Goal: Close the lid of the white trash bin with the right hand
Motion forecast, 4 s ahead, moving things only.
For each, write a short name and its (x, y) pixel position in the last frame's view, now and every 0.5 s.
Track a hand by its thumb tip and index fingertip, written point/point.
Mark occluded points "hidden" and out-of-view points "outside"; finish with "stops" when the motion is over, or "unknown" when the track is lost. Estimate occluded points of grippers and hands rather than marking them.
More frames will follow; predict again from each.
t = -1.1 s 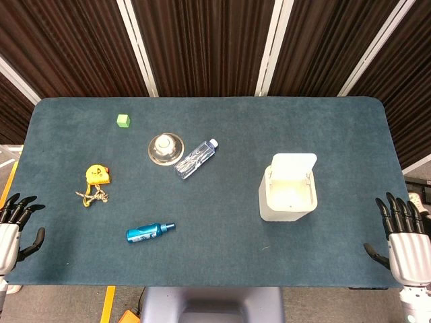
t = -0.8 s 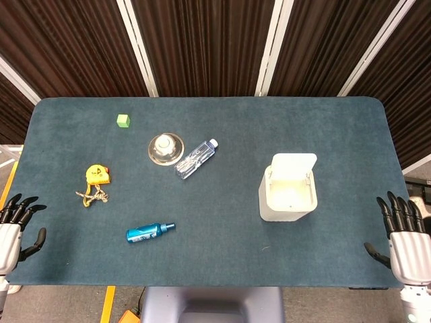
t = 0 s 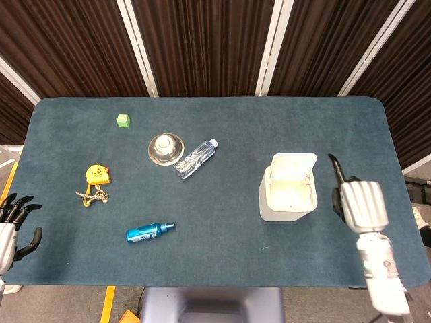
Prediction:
right robot hand: (336, 189)/(329, 155) (308, 169)/(302, 138) (304, 172)/(297, 147) (307, 187)/(298, 167) (309, 204)/(300, 188) (317, 210)/(307, 195) (322, 209)/(312, 194) (331, 211)/(322, 189) (369, 233)/(377, 192)

